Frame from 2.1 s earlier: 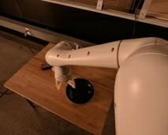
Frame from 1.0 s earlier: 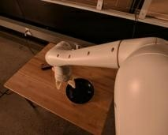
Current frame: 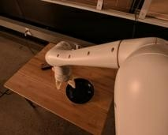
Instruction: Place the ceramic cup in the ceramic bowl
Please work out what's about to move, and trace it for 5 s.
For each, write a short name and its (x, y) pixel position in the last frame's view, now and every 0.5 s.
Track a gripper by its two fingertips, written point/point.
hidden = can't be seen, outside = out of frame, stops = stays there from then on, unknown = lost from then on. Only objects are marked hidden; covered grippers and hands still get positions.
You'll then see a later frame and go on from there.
robot's right gripper: (59, 89)/(75, 87) (59, 89)/(75, 87) (59, 89)/(75, 87) (60, 85)/(75, 83) (54, 79)/(69, 74) (52, 71)/(65, 65) (55, 64)/(67, 58) (60, 61)/(72, 54) (61, 59)/(72, 53) (61, 60)/(72, 54) (63, 62)/(74, 56)

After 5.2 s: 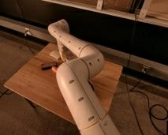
white ceramic cup: (69, 57) (70, 57) (70, 56) (70, 55) (70, 55) (67, 53) (60, 52) (65, 51) (70, 54) (74, 58) (75, 64)
robot's right gripper: (64, 63)/(74, 57) (67, 62)/(71, 60) (68, 61)/(69, 60) (68, 61)/(69, 60) (68, 61)/(69, 60) (64, 59)/(65, 59) (58, 56)/(60, 55) (65, 54)/(67, 53) (68, 57)/(69, 56) (71, 59)/(72, 58) (71, 65)/(72, 64)

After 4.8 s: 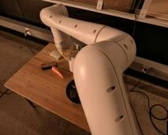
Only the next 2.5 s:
white ceramic cup: (74, 62) (78, 68) (82, 74) (82, 82) (77, 84) (76, 83)
robot's right gripper: (70, 62)/(71, 61) (73, 68)/(75, 67) (80, 72)/(81, 71) (76, 81)/(77, 81) (72, 88)/(74, 87) (68, 85)/(69, 84)

